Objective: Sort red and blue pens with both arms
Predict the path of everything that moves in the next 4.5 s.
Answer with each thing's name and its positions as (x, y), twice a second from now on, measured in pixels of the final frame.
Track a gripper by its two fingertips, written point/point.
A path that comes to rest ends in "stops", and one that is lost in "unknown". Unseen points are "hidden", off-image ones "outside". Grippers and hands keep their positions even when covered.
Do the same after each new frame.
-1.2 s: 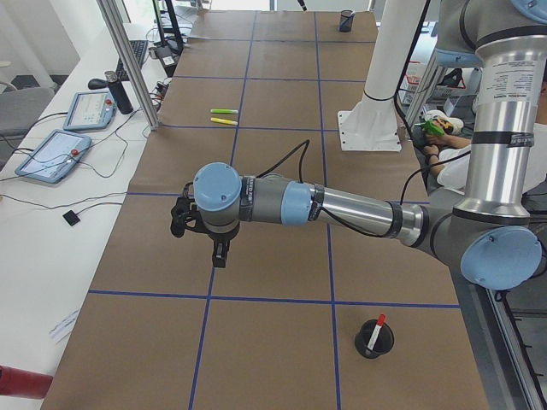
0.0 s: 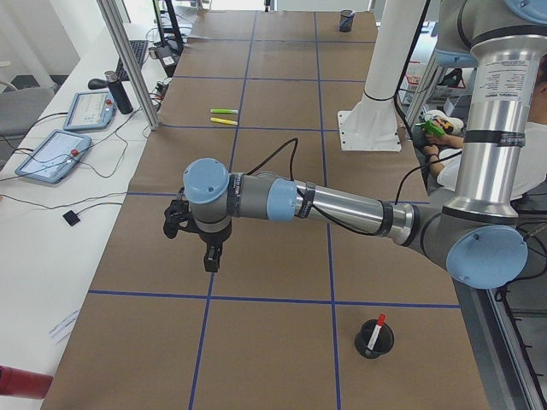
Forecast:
robot's left gripper: (215, 266)/(222, 235) (218, 272)/(224, 241) (220, 274)/(226, 243) (223, 276)/(228, 245) (224, 276)/(229, 245) (224, 276)/(229, 245) (224, 277)/(229, 246) (228, 285)/(233, 253) (230, 286)/(235, 254) (237, 285)/(242, 254)
robot's right gripper: (267, 14)/(266, 8) (265, 16)/(264, 10) (265, 20)/(264, 12) (270, 22)/(268, 13) (275, 22)/(273, 14) (280, 19)/(278, 13) (281, 13)/(280, 7) stops

